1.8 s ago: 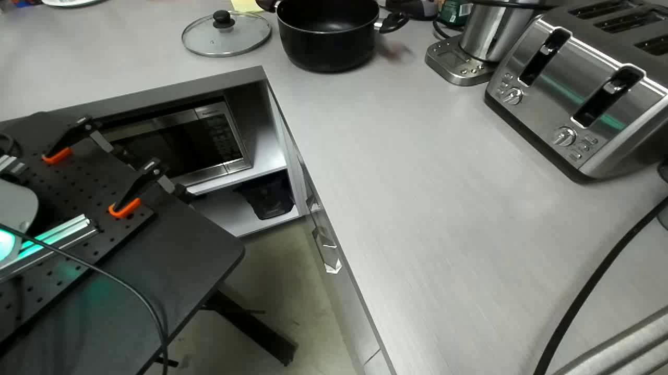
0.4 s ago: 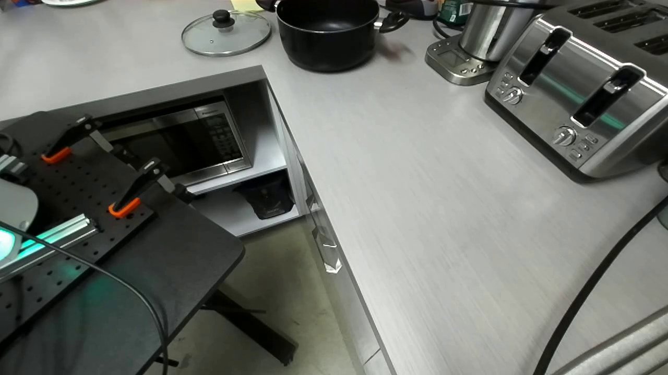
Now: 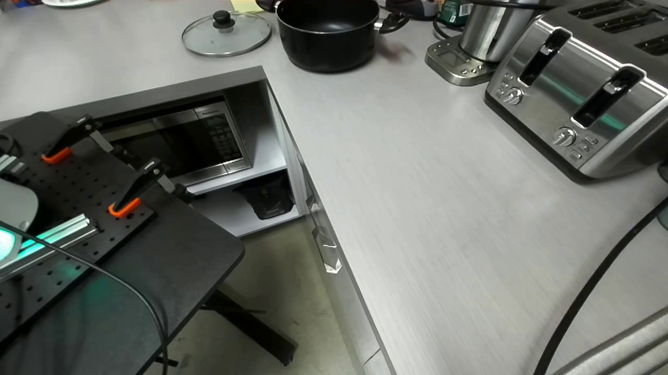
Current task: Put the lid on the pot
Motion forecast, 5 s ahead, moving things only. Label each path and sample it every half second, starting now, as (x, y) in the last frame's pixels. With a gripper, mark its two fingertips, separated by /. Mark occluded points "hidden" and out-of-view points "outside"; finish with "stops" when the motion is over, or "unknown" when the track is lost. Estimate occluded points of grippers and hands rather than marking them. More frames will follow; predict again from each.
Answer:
glass lid with black knob: (227, 33) (227, 33) (227, 33) (227, 33) (227, 33) (227, 33) (227, 33) (227, 33) (227, 33) (226, 29) (222, 20)

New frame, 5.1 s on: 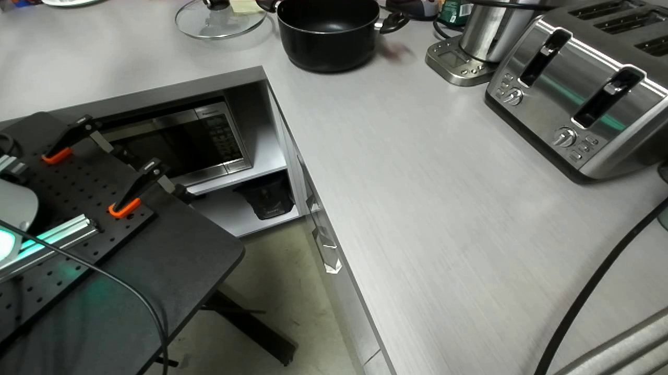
glass lid with black knob: (220, 17) hidden hidden hidden hidden hidden hidden (313, 1) (319, 2) (323, 2) (325, 5)
robot gripper: (209, 6)/(228, 0) outside outside outside outside outside outside outside outside outside (314, 6)/(333, 1)

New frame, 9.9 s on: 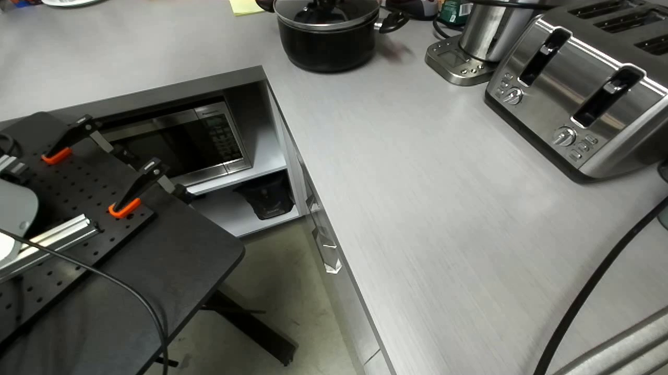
glass lid with black knob: (327, 9) (328, 5) (329, 0) hidden hidden (335, 0) (340, 0) (340, 0) (335, 0) (324, 0) (309, 0)

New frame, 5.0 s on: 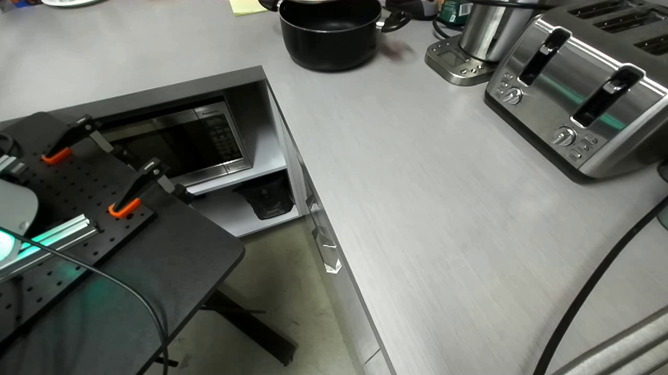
glass lid with black knob: (309, 0) (305, 0) (308, 0) (321, 0) (327, 0) (329, 4) (329, 6) (329, 6) (327, 7) stops

